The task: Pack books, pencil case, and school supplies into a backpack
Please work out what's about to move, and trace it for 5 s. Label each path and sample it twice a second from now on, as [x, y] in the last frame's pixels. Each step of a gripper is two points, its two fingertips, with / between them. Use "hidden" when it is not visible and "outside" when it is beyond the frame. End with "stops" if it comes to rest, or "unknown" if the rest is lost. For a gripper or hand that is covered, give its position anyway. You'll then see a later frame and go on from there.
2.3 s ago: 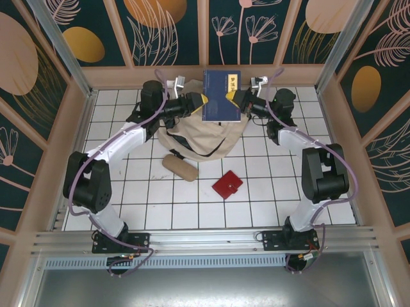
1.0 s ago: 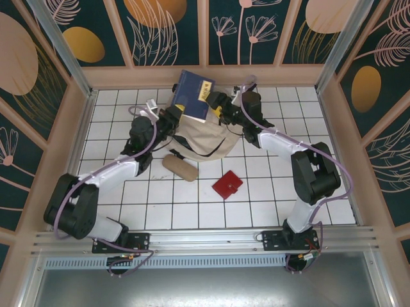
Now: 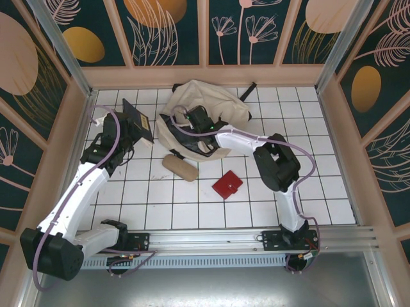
dark blue book: [138, 123] [161, 133] [185, 133] [202, 123] [206, 116] [205, 112] [202, 112] hidden hidden hidden hidden
beige backpack: [202, 121] [204, 120] [204, 120] [205, 119] [205, 118] [205, 118] [204, 119] [203, 120] [203, 120] [208, 120] [225, 122]
robot's left gripper: [124, 128]/[126, 127] [145, 137]/[146, 136] [166, 134]/[167, 133] [186, 122]/[186, 121] [192, 116]/[192, 115] [189, 114]/[193, 105] [171, 122]/[178, 107] [137, 132]/[151, 118] [131, 124]/[148, 111] [137, 123]/[154, 112] [158, 119]/[172, 112]
robot's right gripper: [193, 129]/[194, 128] [199, 94]/[200, 93] [199, 92]/[200, 92] [199, 94]/[200, 94] [205, 95]/[206, 95] [204, 99]/[205, 99] [207, 102]/[208, 102] [205, 133]/[220, 135] [221, 145]/[230, 151] [236, 143]/[236, 143] [267, 114]/[277, 119]

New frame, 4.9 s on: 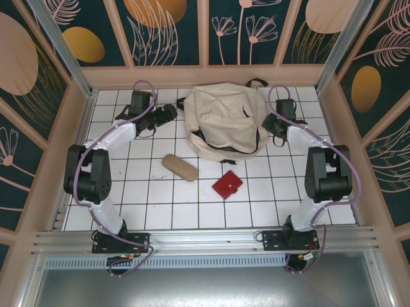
beige backpack: [225, 122] [225, 122] [227, 122] [233, 123] [235, 122] [235, 121] [229, 118] [225, 118] stops
robot's left gripper: [155, 119]/[169, 111] [153, 119]/[167, 110] [152, 119]/[165, 109] [175, 119]/[187, 111] [196, 119]/[203, 114] [200, 114]/[201, 114] [188, 103]/[188, 103] [189, 100]/[189, 100] [190, 101]/[190, 101] stops
robot's right gripper: [268, 122]/[276, 126] [196, 118]/[210, 118] [190, 135]/[194, 134] [211, 154]/[214, 153] [218, 155]/[220, 155] [221, 154]/[224, 153] [215, 140]/[227, 137] [219, 129]/[226, 132] [214, 140]/[216, 141] [216, 141]/[224, 144] [224, 124]/[231, 126]

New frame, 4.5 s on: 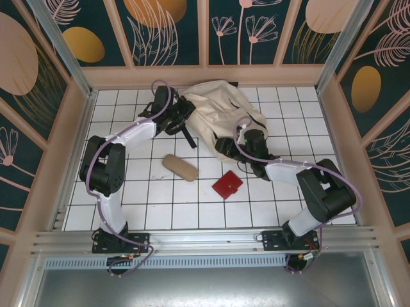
robot's right gripper: [216, 142]/[224, 144] [224, 124]/[231, 126] [219, 134]/[224, 136] [218, 142]/[222, 144] [213, 134]/[217, 137] [214, 133]/[215, 134] [217, 128]/[219, 130] [216, 128]/[219, 129] [213, 126]/[215, 128] [215, 130]/[219, 133] [210, 135]/[216, 139]

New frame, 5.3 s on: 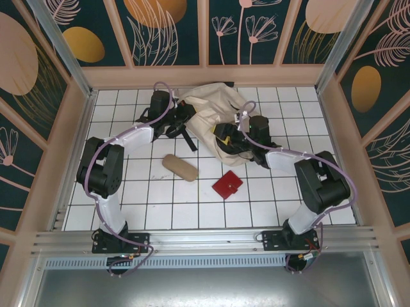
beige backpack: [223, 122] [222, 122] [222, 122] [222, 122] [222, 122] [219, 120] [214, 118] [212, 119] stops
robot's left gripper: [192, 108]/[192, 108] [192, 108]/[192, 108] [192, 108]/[192, 108] [192, 108]/[192, 108] [190, 108]/[190, 107] [182, 103]/[182, 103] [175, 100]/[175, 100] [154, 118]/[163, 108] [185, 137]/[192, 126] [195, 144]/[200, 136] [199, 140]/[199, 140]
robot's right gripper: [212, 128]/[218, 133] [215, 126]/[219, 130] [215, 129]/[218, 132] [215, 130]/[216, 132] [218, 137]/[218, 137] [223, 146]/[223, 146] [231, 140]/[231, 140] [204, 139]/[204, 139] [204, 144]/[204, 144] [210, 157]/[210, 157] [211, 156]/[211, 156]

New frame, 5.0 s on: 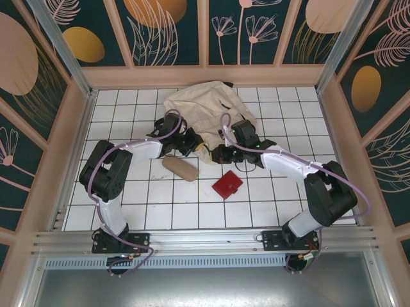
beige backpack: [210, 121] [206, 121] [202, 120] stops
robot's left gripper: [199, 140]/[199, 140] [193, 136]/[193, 136] [173, 129]/[173, 129] [175, 127]/[175, 127] [176, 127]/[176, 127] [173, 127]/[173, 127] [175, 128]/[175, 128] [174, 127]/[176, 126] [173, 141]/[179, 132] [185, 142]/[188, 136] [186, 139]/[186, 139]
robot's right gripper: [211, 156]/[211, 156] [225, 148]/[225, 148] [239, 141]/[240, 141] [197, 155]/[205, 153] [191, 148]/[201, 146] [201, 147]/[201, 146] [209, 143]/[209, 143] [208, 142]/[208, 142] [204, 143]/[204, 143] stops

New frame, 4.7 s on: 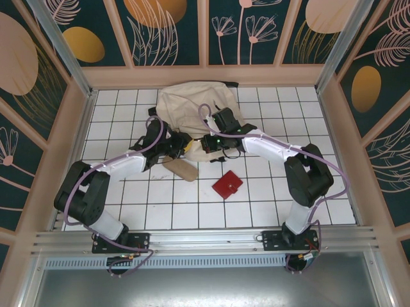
beige backpack: [201, 120] [200, 120] [200, 120] [200, 120] [197, 120] [194, 120] [192, 120] [188, 120] [185, 120] stops
robot's left gripper: [186, 140]/[187, 137] [187, 140]/[187, 139] [187, 140]/[187, 140] [185, 140]/[185, 140] [180, 139]/[180, 139] [168, 144]/[168, 143] [150, 127]/[150, 127] [131, 134]/[142, 123] [148, 144]/[156, 131] [155, 138]/[155, 138] [158, 138]/[158, 138]
robot's right gripper: [203, 144]/[203, 144] [204, 143]/[204, 143] [206, 143]/[206, 143] [207, 142]/[207, 142] [211, 141]/[211, 141] [225, 138]/[225, 138] [224, 128]/[225, 128] [189, 139]/[189, 139] [182, 140]/[182, 140] [186, 146]/[186, 146] [206, 136]/[206, 136]

